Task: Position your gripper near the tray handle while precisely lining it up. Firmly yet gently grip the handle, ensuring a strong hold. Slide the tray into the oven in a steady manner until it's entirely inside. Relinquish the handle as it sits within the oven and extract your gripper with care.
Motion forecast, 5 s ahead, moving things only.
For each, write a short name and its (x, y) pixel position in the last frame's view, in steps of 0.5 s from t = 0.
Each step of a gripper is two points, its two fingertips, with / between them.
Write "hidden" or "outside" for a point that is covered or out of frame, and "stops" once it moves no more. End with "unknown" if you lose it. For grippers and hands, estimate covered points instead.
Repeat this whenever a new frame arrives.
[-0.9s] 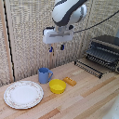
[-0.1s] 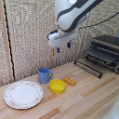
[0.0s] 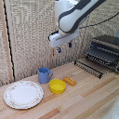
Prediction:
gripper: (69, 47)/(60, 51) (75, 46)/(66, 52) (79, 46)/(71, 53) (83, 48)/(77, 56) (88, 51)/(83, 59) (93, 53)/(87, 61) (95, 54)/(90, 61) (98, 54)/(92, 61) (99, 55)/(94, 63) (100, 57)/(94, 64) (97, 60)/(96, 62)

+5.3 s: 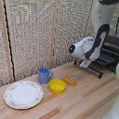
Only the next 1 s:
dark metal oven tray: (103, 54) (106, 53) (109, 51)
gripper: (97, 59)/(97, 60) (101, 57)/(100, 57) (104, 56)/(104, 57)

